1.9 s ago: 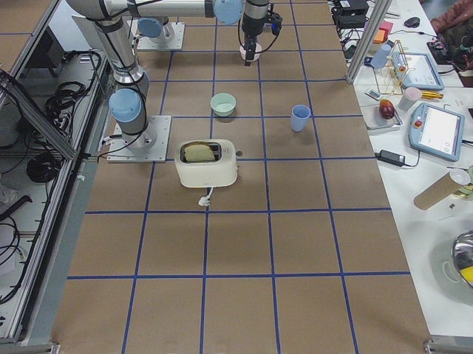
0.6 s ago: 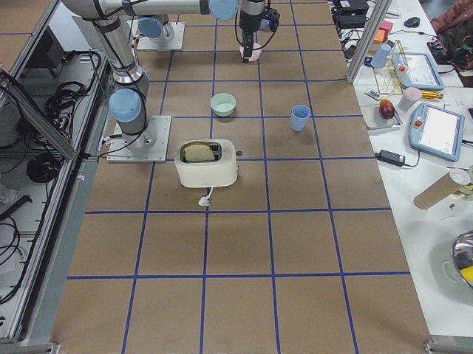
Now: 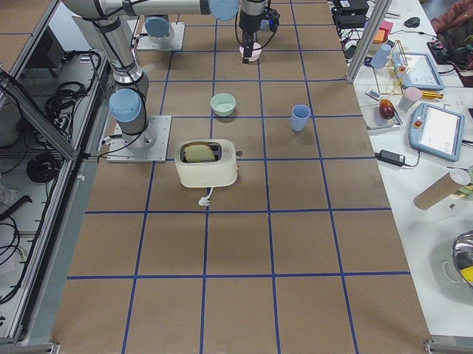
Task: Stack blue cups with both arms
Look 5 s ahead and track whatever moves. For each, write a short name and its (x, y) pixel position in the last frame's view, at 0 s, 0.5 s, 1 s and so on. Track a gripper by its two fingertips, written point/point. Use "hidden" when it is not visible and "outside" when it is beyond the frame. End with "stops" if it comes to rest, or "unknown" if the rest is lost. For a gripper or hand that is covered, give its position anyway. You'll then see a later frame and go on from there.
blue cup: (264, 21) (264, 21) (264, 21) hidden hidden hidden (246, 42) (243, 59) (240, 72) stops
robot's left gripper: outside/(262, 7) (262, 8)/(260, 17) (261, 13)/(260, 19) (263, 15)/(263, 16) (262, 6)/(262, 6) (256, 18)/(256, 18) (250, 43)/(250, 43) (244, 64)/(245, 64) (241, 71)/(241, 71) (241, 70)/(242, 74) (253, 42)/(257, 53)
robot's right gripper: (244, 49)/(245, 63) (244, 49)/(246, 63) (245, 49)/(247, 63) (246, 49)/(247, 64) (246, 50)/(247, 64) (246, 51)/(247, 65) (251, 58)/(252, 73) (260, 68)/(263, 83) (276, 86)/(279, 101) (291, 97)/(295, 111) (306, 102)/(311, 117)

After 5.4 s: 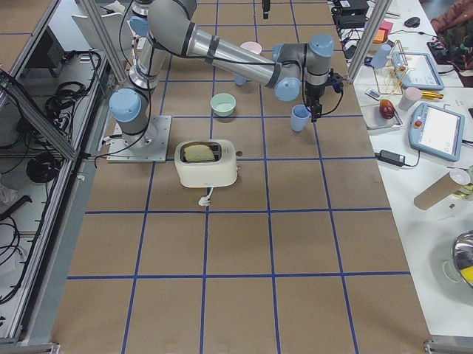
blue cup: (300, 118) (298, 118) (297, 118) (293, 112) (279, 86) (267, 64) (255, 53) (246, 47) (244, 50) (243, 53) (241, 57)
robot's left gripper: (264, 10)/(265, 19) outside outside outside stops
robot's right gripper: (308, 107)/(313, 121) (302, 113)/(306, 128) (297, 118)/(301, 130) (296, 121)/(296, 122) (289, 101)/(289, 102) (265, 61)/(265, 62) (251, 50)/(251, 50) (245, 49)/(245, 50) (244, 53)/(244, 54) (243, 55)/(243, 56) (241, 57)/(241, 58)

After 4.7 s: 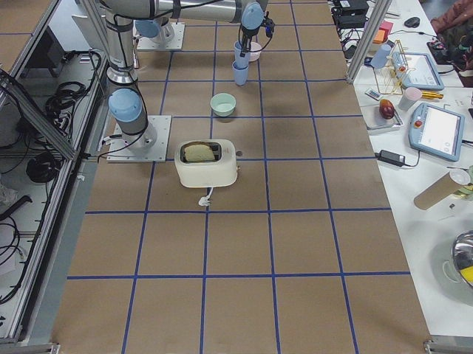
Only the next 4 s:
blue cup: (242, 55) (241, 58) (240, 62) stops
robot's right gripper: (242, 56)/(242, 57) (241, 56)/(241, 59) (249, 45)/(249, 58) (267, 45)/(269, 59) (260, 42)/(263, 57) (258, 47)/(261, 61) (256, 46)/(258, 59) (250, 45)/(251, 59) (249, 41)/(251, 56)

